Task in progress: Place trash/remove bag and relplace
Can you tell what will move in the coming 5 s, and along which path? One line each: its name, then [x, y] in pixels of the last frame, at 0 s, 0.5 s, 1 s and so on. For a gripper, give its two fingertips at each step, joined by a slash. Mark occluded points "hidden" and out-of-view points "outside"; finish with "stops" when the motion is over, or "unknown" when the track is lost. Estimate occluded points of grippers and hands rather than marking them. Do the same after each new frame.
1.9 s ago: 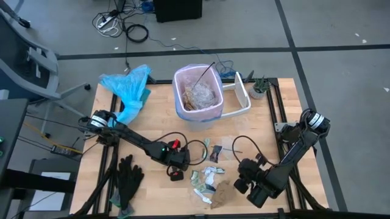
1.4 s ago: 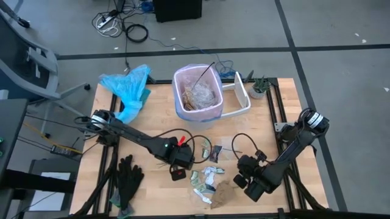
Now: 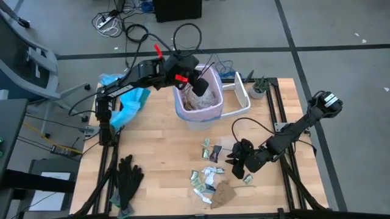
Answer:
thin dark twig: [203, 73] [199, 93] stops
crumpled white wrapper: [213, 170] [213, 170] [213, 170] [213, 170] [213, 170] [213, 170] [213, 170] hidden hidden hidden [201, 132]
small green packet: [194, 175] [194, 175] [194, 175] [194, 175] [194, 175] [194, 175] [194, 175] [194, 175] [192, 170] [185, 164] [184, 163]
dark blue wrapper: [208, 189] [208, 189] [208, 189] [208, 189] [208, 189] [208, 189] [208, 189] [207, 187] [205, 184] stops
robot's left gripper: [200, 73]/[201, 73] [194, 75]/[198, 79] [186, 107]/[188, 113] [188, 148]/[188, 154] [187, 166]/[188, 171] [179, 172]/[180, 177] [167, 160]/[167, 164] [160, 163]/[160, 167] [156, 157]/[156, 161] [154, 149]/[154, 153] [155, 149]/[155, 153]
robot's right gripper: [226, 162]/[227, 158] [226, 162]/[227, 158] [229, 166]/[230, 162] [228, 167]/[229, 163] [228, 174]/[228, 166] [222, 172]/[222, 163] [212, 175]/[212, 165] [207, 178]/[207, 168] [209, 174]/[209, 171] [208, 165]/[208, 165] [203, 143]/[203, 143]

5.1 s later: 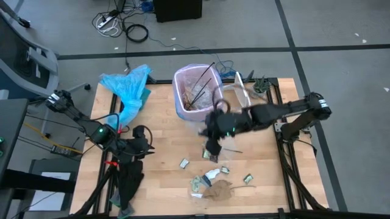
crumpled white wrapper: [201, 132] [200, 118] [200, 104] [199, 90] stops
small green packet: [205, 153] [205, 153] [205, 153] [205, 153] [205, 153] [205, 153] [205, 153] [205, 153] [203, 154] [199, 155] [194, 159]
robot's right gripper: [199, 133]/[199, 133] [196, 79]/[196, 79] [196, 81]/[200, 78] [209, 95]/[212, 91] [230, 124]/[234, 119] [217, 153]/[219, 146] [207, 157]/[208, 151] [206, 152]/[207, 145] [206, 156]/[205, 142] [204, 156]/[205, 145] [200, 166]/[200, 165]

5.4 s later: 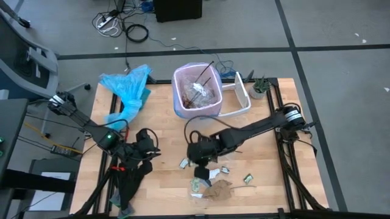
small green packet: hidden [184, 111] [191, 101] [196, 95] [196, 95] [196, 95] [196, 95] [196, 95] [196, 95] hidden hidden
small green packet: [190, 161] [185, 114] [191, 103] [194, 97] [194, 97] [194, 97] [194, 97] [194, 97] [194, 97] hidden hidden
small green packet: [184, 163] [184, 163] [184, 163] [184, 163] [184, 163] [184, 163] hidden hidden hidden hidden [205, 102]
robot's left gripper: [160, 151]/[161, 154] [160, 151]/[161, 155] [160, 152]/[161, 156] [163, 153]/[163, 158] [172, 165]/[170, 172] [179, 165]/[178, 171] [189, 166]/[189, 168] [206, 162]/[206, 163] [211, 135]/[211, 135] [203, 87]/[204, 89] [202, 97]/[204, 102]
robot's right gripper: [193, 161]/[193, 161] [186, 109]/[186, 109] [199, 87]/[203, 81] [219, 110]/[224, 103] [228, 147]/[232, 141] [242, 175]/[247, 171] [254, 175]/[258, 171] [259, 184]/[261, 180] [245, 188]/[247, 185] [233, 186]/[235, 182] [233, 191]/[235, 187]

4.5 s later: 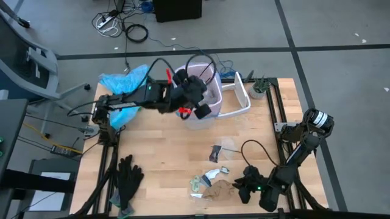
brown paper scrap: [218, 190] [218, 190] [218, 190] [218, 190] [218, 190] [218, 190] [218, 185] [221, 171] [221, 143] [213, 99] [201, 79]
dark blue wrapper: [205, 181] [205, 181] hidden hidden hidden hidden hidden hidden hidden [206, 141] [204, 139]
robot's left gripper: [203, 87]/[204, 89] [202, 97]/[204, 102] [209, 148]/[209, 155] [216, 172]/[216, 180] [219, 184]/[219, 194] [213, 189]/[211, 199] [210, 185]/[211, 191] [207, 183]/[207, 183] [213, 151]/[213, 151] [205, 102]/[205, 102] [190, 82]/[192, 86]
robot's right gripper: [233, 186]/[235, 182] [233, 191]/[235, 187] [238, 195]/[239, 191] [239, 197]/[241, 193] [240, 198]/[242, 195] [241, 198]/[242, 195] [240, 199]/[242, 196] [240, 199]/[242, 196] [240, 199]/[242, 196] [239, 197]/[241, 194] [237, 194]/[238, 191]

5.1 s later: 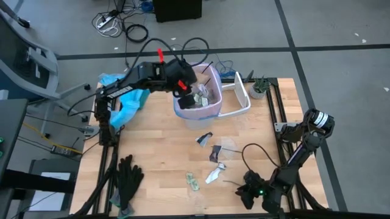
dark gray wrapper: [215, 153] [215, 153] [215, 153] [215, 153] [215, 153] [215, 153] [215, 153] [215, 153] [215, 154] [212, 156] [205, 160]
clear plastic scrap: [227, 147] [227, 147] [227, 147] [227, 147] [227, 147] [227, 147] [227, 147] [227, 148] [225, 151] [224, 157] [220, 150]
thin black stick: [229, 150] [229, 150] [229, 150] hidden hidden [229, 150] [229, 150] [229, 150] [228, 150] [227, 156] [213, 150]
robot's left gripper: [189, 82]/[191, 87] [190, 80]/[193, 87] [189, 112]/[190, 119] [181, 143]/[181, 151] [170, 161]/[172, 166] [167, 168]/[169, 174] [168, 164]/[170, 170] [168, 165]/[170, 170] [169, 165]/[172, 170] [172, 160]/[175, 165] [176, 156]/[178, 161]
robot's right gripper: [236, 193]/[237, 190] [230, 187]/[232, 184] [223, 178]/[224, 174] [219, 165]/[220, 160] [230, 147]/[232, 142] [234, 136]/[238, 129] [229, 140]/[234, 134] [226, 146]/[234, 137] [224, 146]/[230, 140] [225, 153]/[225, 153] [222, 144]/[222, 144]

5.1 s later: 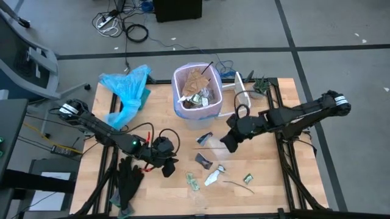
dark blue wrapper: [204, 139] [204, 139] [204, 139] [204, 139] [204, 139] [204, 139] [204, 139] [204, 139] [205, 138] [209, 142] [214, 157]
clear plastic scrap: [219, 148] [207, 108] [196, 89] [194, 94] [197, 94] [198, 94] [198, 94] [198, 94] [197, 93] stops
thin black stick: [210, 148] [196, 117] [187, 101] [186, 103] [186, 103] [186, 103] [186, 103] [186, 103] [185, 101] stops
robot's left gripper: [176, 155]/[179, 160] [177, 149]/[178, 155] [177, 144]/[179, 150] [174, 143]/[175, 148] [175, 143]/[176, 149] [175, 143]/[176, 149] [186, 143]/[188, 148] [201, 146]/[201, 154] [208, 138]/[209, 146] [206, 142]/[208, 149] [207, 156]/[208, 156]
robot's right gripper: [220, 141]/[220, 141] [205, 94]/[205, 94] [200, 87]/[200, 87] [197, 94]/[197, 94] [203, 82]/[207, 79] [233, 95]/[238, 90] [245, 123]/[250, 119] [245, 138]/[249, 135] [248, 145]/[252, 141] [251, 149]/[254, 145] [253, 151]/[256, 146]

